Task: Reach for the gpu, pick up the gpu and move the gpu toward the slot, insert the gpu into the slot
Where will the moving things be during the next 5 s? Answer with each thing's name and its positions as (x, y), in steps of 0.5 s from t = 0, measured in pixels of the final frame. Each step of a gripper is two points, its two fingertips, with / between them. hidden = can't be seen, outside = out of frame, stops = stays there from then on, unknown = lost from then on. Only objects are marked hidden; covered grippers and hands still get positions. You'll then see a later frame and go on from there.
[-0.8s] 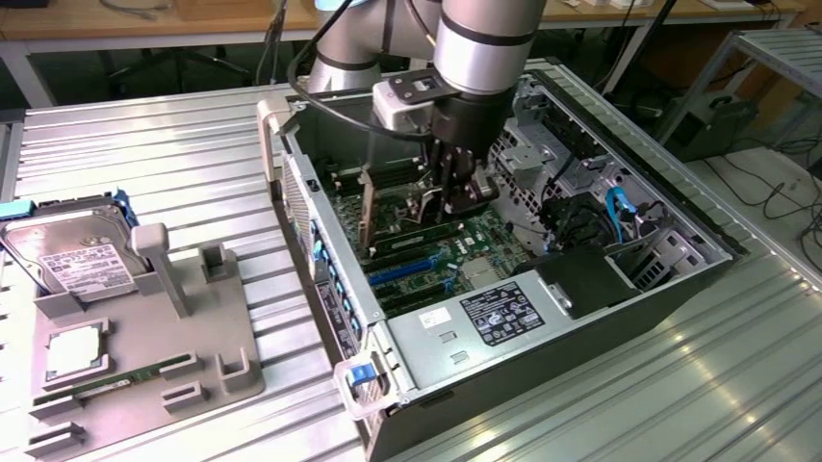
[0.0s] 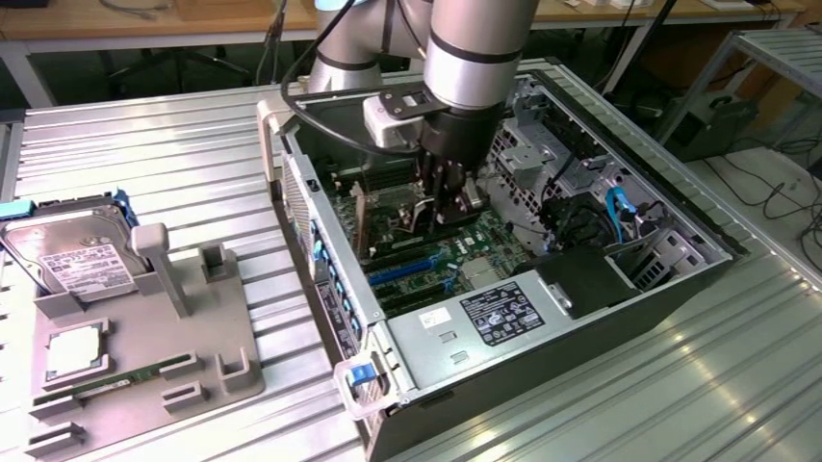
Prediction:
green graphics card: (402, 230) (399, 233) (398, 239) (398, 244) (399, 248) (399, 250) (398, 252) (397, 253) (394, 254) stops
gripper: (431, 219)/(437, 230) (426, 221)/(432, 232) (426, 226)/(432, 238) (426, 231)/(432, 242) (426, 235)/(432, 247) (424, 239)/(429, 250) (422, 242)/(428, 253) (421, 243)/(426, 254) (419, 244)/(425, 256) stops

